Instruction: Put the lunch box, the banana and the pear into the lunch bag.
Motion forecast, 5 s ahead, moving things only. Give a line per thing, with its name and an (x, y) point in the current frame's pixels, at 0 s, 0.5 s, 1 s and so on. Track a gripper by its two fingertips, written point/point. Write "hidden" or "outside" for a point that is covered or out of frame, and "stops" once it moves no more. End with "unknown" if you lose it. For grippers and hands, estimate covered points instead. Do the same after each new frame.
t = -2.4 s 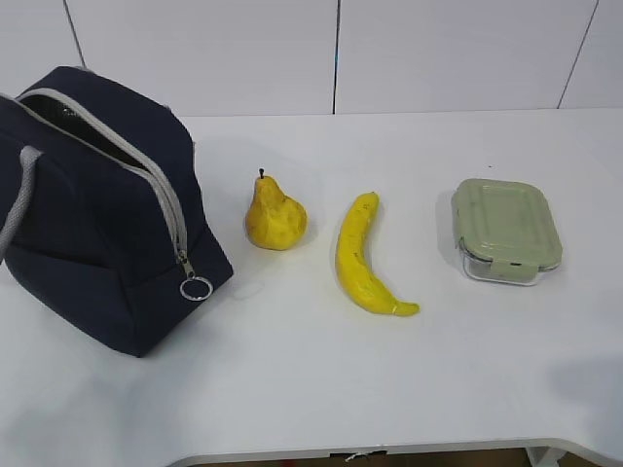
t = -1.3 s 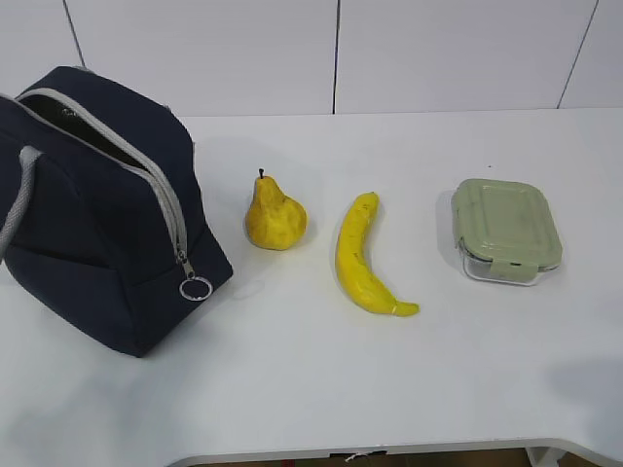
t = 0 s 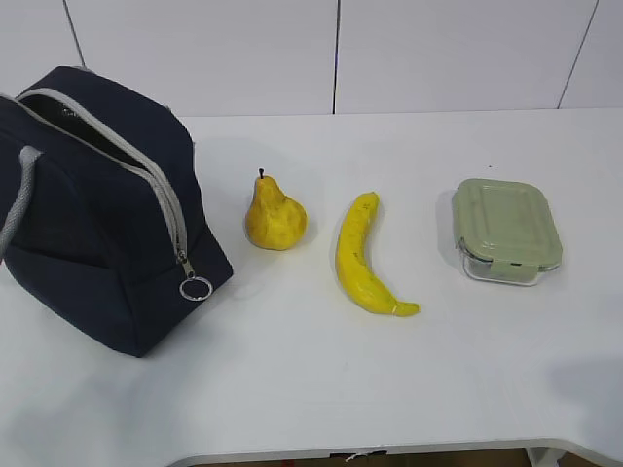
robot's right gripper: outside outside outside outside outside outside (587, 101)/outside (604, 70)/outside (591, 87)/(616, 117) (585, 146)/(602, 175) (564, 184)/(577, 214)

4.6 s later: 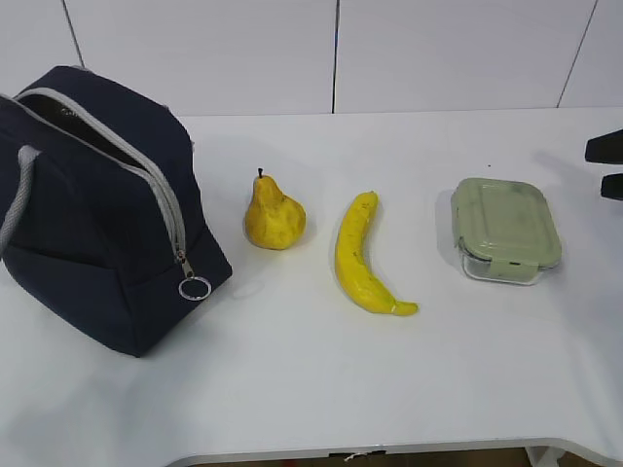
robot's right gripper: (582, 155)/(597, 185) (561, 191)/(574, 220) (553, 203)/(564, 234) (547, 199)/(559, 229) (535, 200)/(547, 228) (534, 202)/(546, 231) (527, 209)/(538, 239) (522, 210)/(533, 240) (523, 215)/(531, 238) stops

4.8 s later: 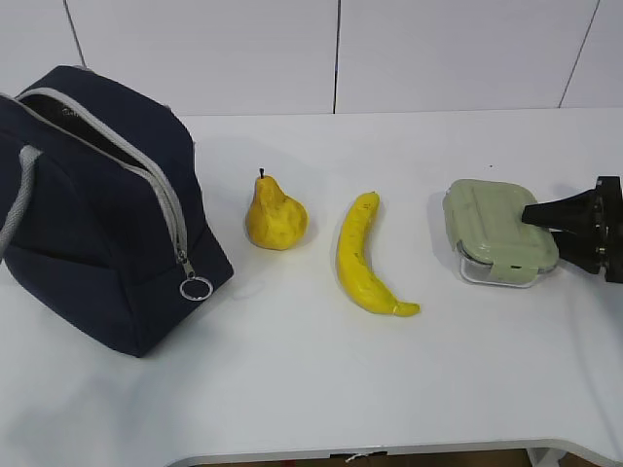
glass lunch box with green lid: (500, 232) (501, 231) (509, 222) (517, 206) (509, 181) (510, 139) (516, 112) (507, 112) (495, 114) (492, 111) (427, 93)
robot's left gripper: outside outside outside outside outside outside outside (6, 167)/(46, 136) (19, 170)/(58, 137) (23, 162)/(54, 134) (35, 153)/(41, 148)
robot's right gripper: (523, 219)/(530, 239) (523, 219)/(530, 240) (530, 211)/(539, 233) (540, 185)/(549, 207) (526, 162)/(536, 185) (533, 112)/(542, 136) (540, 84)/(549, 110) (526, 87)/(535, 112) (516, 88)/(525, 112) (514, 86)/(523, 111) (491, 53)/(501, 78)

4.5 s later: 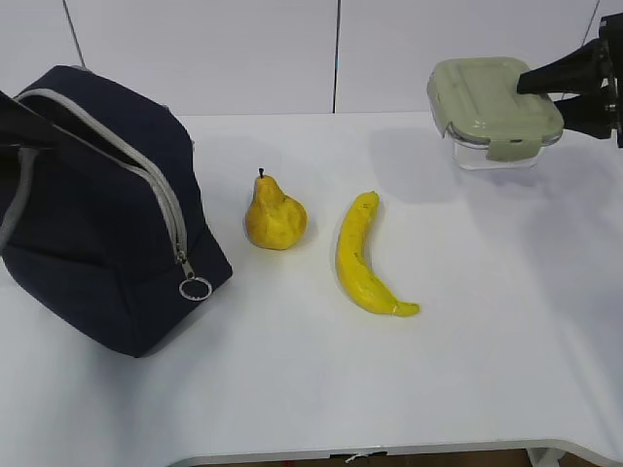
glass lunch box with green lid: (494, 112) (429, 94) (364, 75) (299, 57) (212, 60) (142, 57) (154, 103) (159, 141) (153, 192) (141, 214) hidden
navy lunch bag with grey zipper: (107, 209) (109, 210) (110, 210) (112, 211) (116, 213) (119, 215) (122, 215) (124, 214) (125, 213) (122, 216) (120, 217)
robot's left gripper: (23, 162)/(54, 134) (35, 153)/(41, 148) (45, 160)/(47, 158) (56, 154)/(58, 152) (63, 152)/(64, 150) stops
robot's right gripper: (514, 86)/(524, 111) (492, 53)/(502, 79) (414, 28)/(426, 54) (310, 14)/(329, 39) (228, 12)/(254, 37) (155, 1)/(186, 24) (161, 72)/(192, 73) (132, 136)/(160, 115) (133, 194)/(157, 171) (120, 215)/(145, 195) (114, 221)/(146, 195)

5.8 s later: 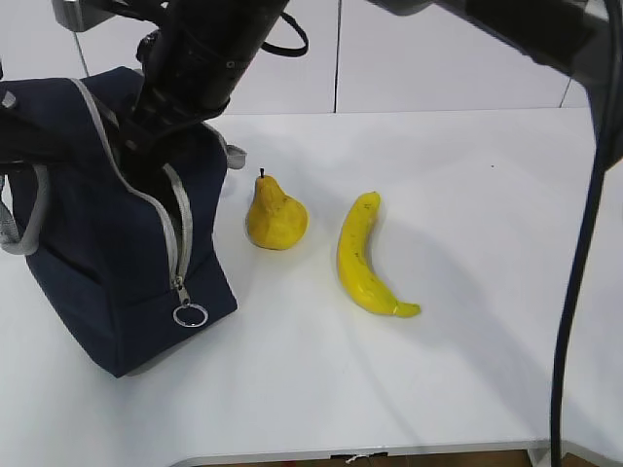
robot's right gripper: (130, 172)/(157, 141) (200, 82)/(231, 52) (330, 120)/(367, 102) (345, 180)/(384, 172) (343, 228)/(387, 223) (328, 241)/(371, 239) (323, 246)/(365, 244) (322, 260)/(364, 258) (322, 257)/(363, 255) (328, 259)/(357, 257) (336, 257)/(360, 254)

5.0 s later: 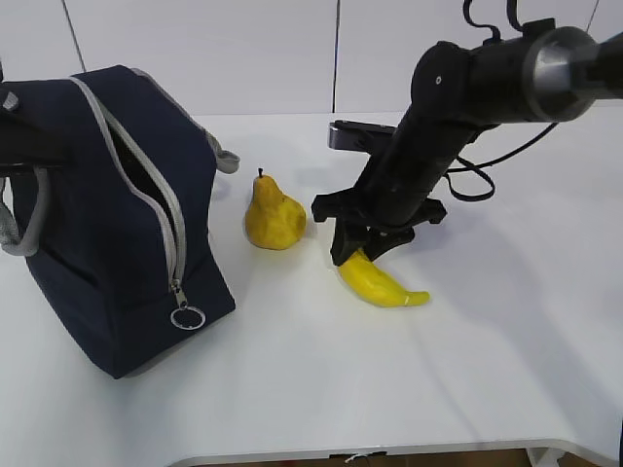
yellow banana: (365, 258) (375, 201) (305, 96) (193, 70) (149, 80) (139, 109) (135, 149) (134, 135) (133, 104) (122, 73) (111, 56)
robot's right gripper: (334, 258)/(358, 256) (346, 213)/(370, 208) (276, 75)/(303, 80) (160, 40)/(189, 51) (109, 59)/(144, 66) (92, 75)/(128, 78) (95, 148)/(129, 145) (84, 171)/(119, 162) (106, 102)/(142, 94) (118, 21)/(156, 34) (49, 41)/(86, 65)

